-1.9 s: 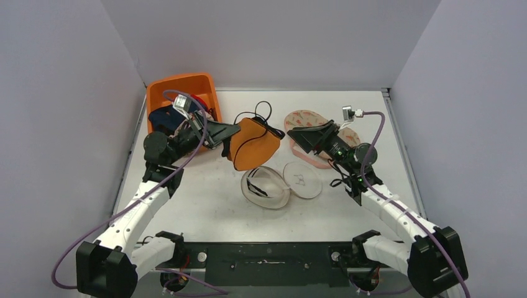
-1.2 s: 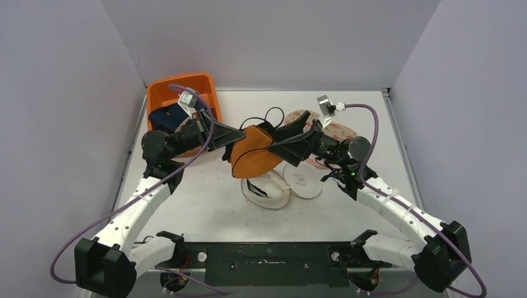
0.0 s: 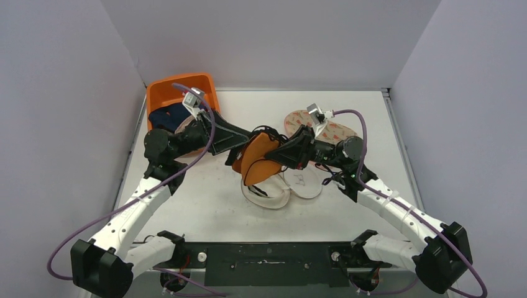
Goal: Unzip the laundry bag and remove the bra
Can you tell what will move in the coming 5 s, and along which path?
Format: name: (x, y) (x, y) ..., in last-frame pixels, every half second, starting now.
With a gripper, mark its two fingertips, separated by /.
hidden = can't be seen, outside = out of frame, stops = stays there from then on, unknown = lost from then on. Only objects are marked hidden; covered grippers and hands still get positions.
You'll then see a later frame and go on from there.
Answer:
orange bra with black straps: (259, 157) (265, 161) (265, 161) (234, 137) (202, 113) (177, 95) (180, 95) (182, 96) stops
robot's left gripper: (252, 133)/(248, 137) (244, 144)/(250, 156) (249, 158)/(256, 166) (251, 155)/(252, 156) (207, 114)/(208, 114) (171, 106)/(172, 105) (178, 104)/(178, 103) (177, 107)/(180, 99) (165, 101)/(170, 93) (182, 100)/(183, 98) (188, 111)/(189, 110)
robot's right gripper: (266, 154)/(266, 152) (271, 158)/(271, 156) (271, 157)/(272, 156) (271, 161)/(279, 145) (305, 164)/(321, 148) (300, 169)/(319, 162) stops

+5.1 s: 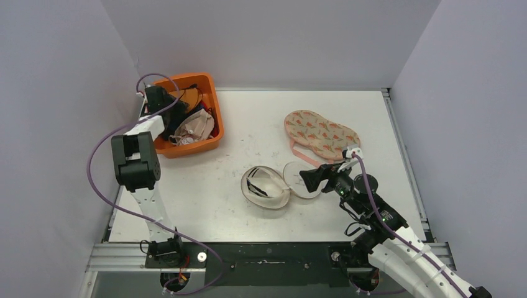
white bra with black straps: (265, 186) (265, 186) (265, 186) (265, 186) (265, 187) (265, 190) (266, 191) (265, 192) (262, 195) stops
robot's left gripper: (186, 107)/(188, 104) (196, 101)/(208, 92) (228, 172)/(246, 171) (234, 184)/(248, 183) (243, 189)/(244, 189) (243, 191)/(244, 191) (243, 194)/(244, 194) (242, 194)/(244, 194) (237, 200)/(238, 200) stops
robot's right gripper: (301, 171)/(320, 166) (298, 167)/(318, 161) (276, 187)/(296, 178) (275, 189)/(295, 182) (282, 179)/(296, 177) (284, 188)/(288, 187) (286, 180)/(297, 176) (252, 197)/(262, 185) (262, 187)/(264, 186) (255, 196)/(264, 187) (252, 201)/(258, 193)

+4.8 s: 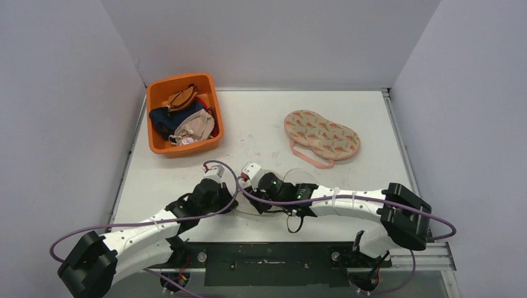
round white mesh laundry bag: (276, 192) (276, 192) (276, 192) (278, 194) (279, 196) (278, 198) (278, 198) (277, 198) (277, 198) (277, 201) (280, 207)
robot's left gripper: (236, 203)/(237, 202) (237, 201)/(238, 201) (237, 200)/(238, 200) (240, 192)/(241, 192) (241, 190)/(242, 190) (239, 195)/(240, 195) (238, 198)/(239, 197) (238, 198)/(239, 198) (238, 198)/(238, 198) (239, 195)/(240, 195) (242, 190)/(243, 190)
robot's right gripper: (252, 201)/(259, 192) (255, 201)/(260, 195) (257, 196)/(259, 194) (264, 192)/(265, 190) (264, 193)/(267, 190) (260, 200)/(268, 193) (255, 200)/(265, 190) (256, 203)/(263, 195) (260, 199)/(262, 197) (258, 205)/(259, 203) (263, 190)/(265, 188)

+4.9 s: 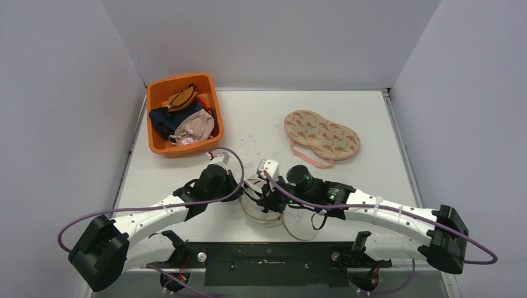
white bra with black straps: (262, 195) (266, 175) (265, 180) (264, 185) (270, 185) (272, 186) (275, 184) (258, 177) (252, 168) stops
robot's left gripper: (242, 191)/(243, 191) (243, 184)/(246, 184) (229, 171)/(245, 161) (248, 177)/(263, 164) (258, 185)/(275, 172) (262, 188)/(270, 183) (267, 186)/(270, 184) (248, 173)/(249, 172) (243, 164)/(244, 163) stops
robot's right gripper: (258, 201)/(259, 199) (273, 172)/(275, 170) (271, 180)/(273, 178) (270, 189)/(272, 187) (269, 194)/(271, 191) (268, 196)/(269, 194) (254, 208)/(269, 185) (271, 154)/(293, 144) (271, 156)/(281, 153) (269, 159)/(273, 157) (261, 163)/(267, 162)

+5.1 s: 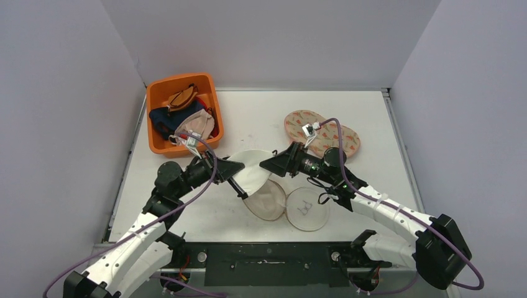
white bra with black straps: (251, 170) (251, 165) (254, 164) (261, 163) (268, 157) (269, 153) (267, 154) (258, 146) (223, 117) (191, 98) (184, 104)
robot's left gripper: (243, 163)/(243, 163) (241, 156)/(242, 157) (245, 157)/(247, 158) (240, 155)/(251, 162) (248, 166)/(255, 168) (249, 158)/(256, 163) (257, 157)/(262, 161) (257, 155)/(257, 155) (210, 113)/(212, 113) (174, 101)/(174, 100) (187, 115)/(188, 114)
robot's right gripper: (260, 163)/(268, 161) (263, 165)/(270, 158) (262, 160)/(265, 156) (267, 157)/(268, 156) (278, 152)/(279, 151) (280, 146)/(280, 146) (274, 150)/(274, 149) (267, 153)/(277, 145) (296, 155)/(314, 142) (300, 172)/(321, 164) (299, 173)/(319, 166)

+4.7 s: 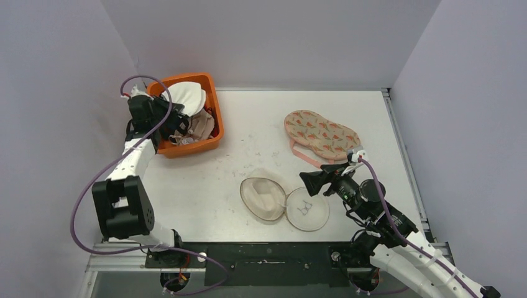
white bra with black straps: (184, 100) (184, 108) (184, 116) (184, 123) (183, 123) (182, 123) stops
robot's left gripper: (181, 107)/(182, 105) (184, 122)/(185, 121) (179, 136)/(183, 129) (166, 130)/(176, 117) (175, 127)/(176, 126) (173, 135)/(174, 134) (192, 121)/(208, 112) (230, 170)/(252, 179) (235, 178)/(250, 185) (241, 176)/(252, 180) (244, 174)/(246, 174)
robot's right gripper: (300, 173)/(320, 165) (297, 173)/(318, 165) (298, 173)/(319, 165) (299, 173)/(319, 165) (299, 174)/(320, 165) (300, 174)/(321, 166) (305, 168)/(327, 166) (302, 174)/(323, 172) (302, 177)/(324, 176) stops

